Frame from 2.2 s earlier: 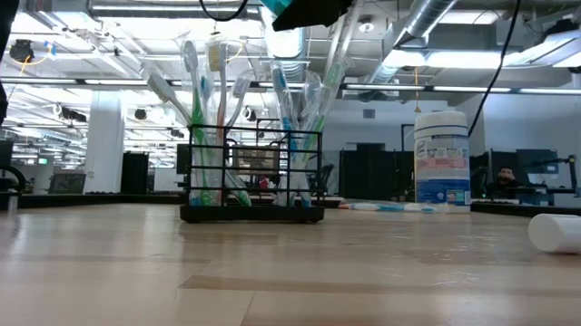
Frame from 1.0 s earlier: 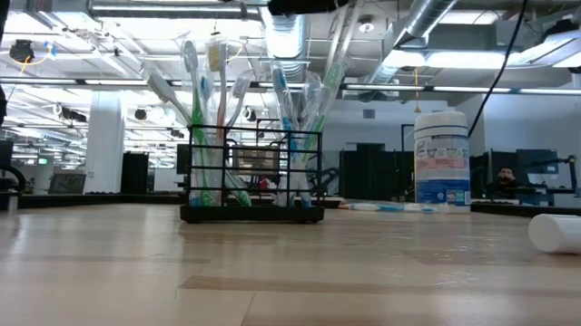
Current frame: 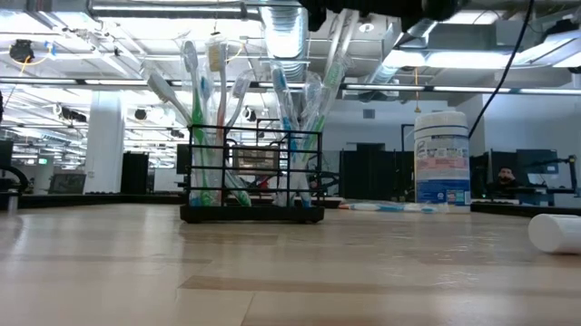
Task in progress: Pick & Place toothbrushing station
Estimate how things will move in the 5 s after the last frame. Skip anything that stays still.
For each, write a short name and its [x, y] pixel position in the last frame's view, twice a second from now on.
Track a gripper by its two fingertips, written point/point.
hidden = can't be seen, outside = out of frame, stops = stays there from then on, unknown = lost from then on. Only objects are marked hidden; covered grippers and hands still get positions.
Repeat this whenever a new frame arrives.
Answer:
teal mouthwash bottle with white cap: hidden [281, 0] [276, 0] [274, 1] [271, 2] [269, 3] [268, 4] [267, 5] [267, 6] [260, 8] [253, 11]
robot's left gripper: outside outside outside outside outside outside [273, 15]/outside [271, 22]/[273, 8] [271, 18]/[272, 10] [260, 15]/[261, 6] [256, 18]/[257, 9]
robot's right gripper: outside outside outside [264, 2]/[262, 10] [262, 15]/[260, 22] [262, 11]/[260, 18] [262, 14]/[260, 21] [262, 16]/[260, 23] [263, 21]/[260, 29] [279, 41]/[274, 55] [304, 20]/[299, 31]

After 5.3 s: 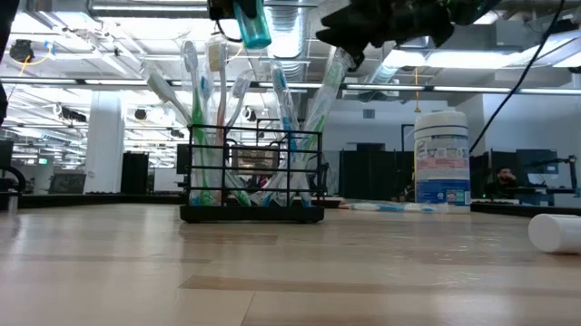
teal mouthwash bottle with white cap: [249, 12] [252, 55] [257, 77] [248, 99] [250, 116] [249, 125] [250, 130] [249, 135] [247, 139] [249, 140] [251, 145]
robot's left gripper: [248, 28]/[250, 20] [248, 72]/[250, 66] [253, 95]/[255, 91] [243, 111]/[244, 107] [245, 128]/[246, 125] [243, 138]/[245, 135] [248, 138]/[249, 135] [240, 151]/[242, 147] [243, 150]/[245, 146] [246, 150]/[248, 146] [247, 150]/[250, 145]
robot's right gripper: [321, 23]/[317, 34] [339, 36]/[335, 46] [345, 49]/[341, 58] [367, 38]/[362, 47] [390, 26]/[386, 35] [392, 29]/[387, 38] stops

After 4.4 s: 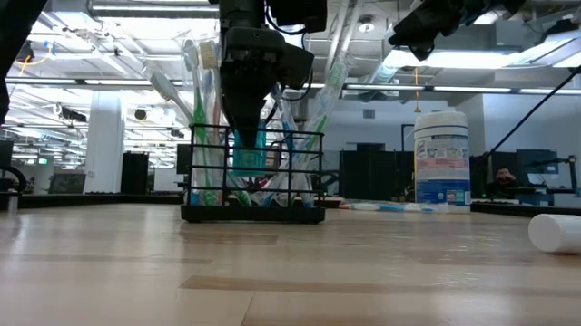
teal mouthwash bottle with white cap: [249, 139] [251, 140] [253, 165] [253, 170] stops
robot's left gripper: [246, 150]/[248, 146] [247, 150]/[250, 146] [248, 150]/[251, 145] [251, 131]/[253, 124] [253, 92]/[256, 81] [272, 36]/[275, 24] [277, 30]/[280, 18] stops
robot's right gripper: [394, 32]/[389, 41] [394, 32]/[389, 41] [395, 33]/[390, 42] [395, 33]/[390, 42] [395, 33]/[390, 42] [430, 50]/[423, 62] [531, 87]/[515, 102] outside outside outside outside

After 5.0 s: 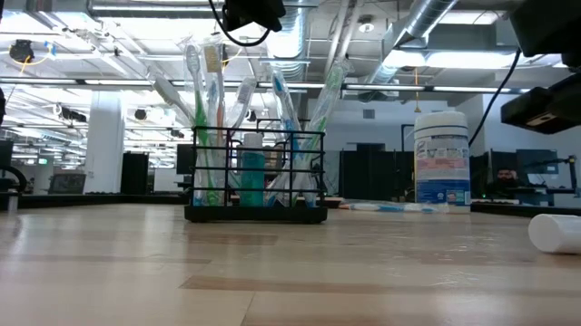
teal mouthwash bottle with white cap: [572, 234] [572, 234] [574, 234] [574, 235] [573, 234] [573, 234] [574, 221] [570, 232] [568, 231] [568, 231] [563, 228]

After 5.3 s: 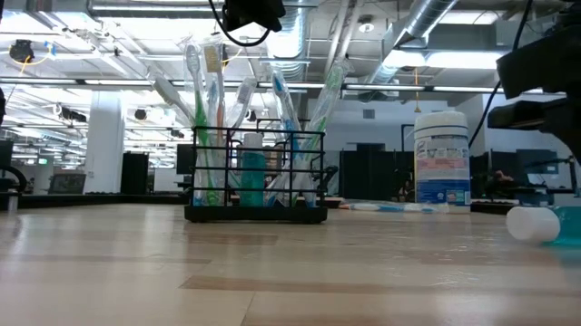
teal mouthwash bottle with white cap: [561, 225] [566, 222] [515, 140] [463, 71] [423, 27] [405, 11] [394, 6] [388, 4] [390, 5] [388, 14] [459, 136]
robot's left gripper: [278, 30]/[280, 17] [278, 30]/[280, 17] [278, 30]/[281, 17] [281, 28]/[283, 15] outside outside outside outside outside outside outside
robot's right gripper: outside outside [557, 129]/[557, 129] [493, 70]/[493, 70] [451, 34]/[451, 34] [433, 15]/[433, 15] [414, 8]/[414, 8] [414, 6]/[414, 6] [417, 11]/[417, 11] [415, 10]/[415, 10] [434, 20]/[434, 20]

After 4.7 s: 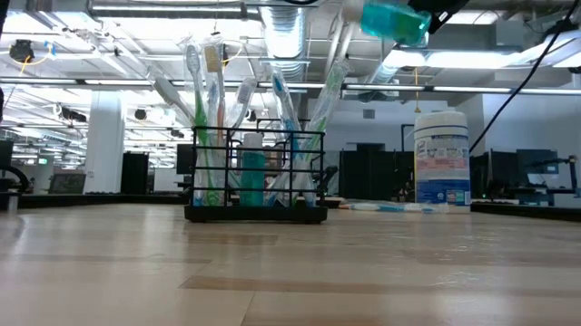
teal mouthwash bottle with white cap: [387, 19] [507, 215] [576, 230] [576, 230] [576, 230] [576, 230] [576, 230] [571, 220] [545, 182] [491, 122] [437, 62]
robot's right gripper: [415, 10]/[415, 10] [454, 43]/[454, 44] [531, 84]/[531, 84] outside outside outside outside outside outside [552, 141]/[528, 146] [461, 79]/[447, 90]

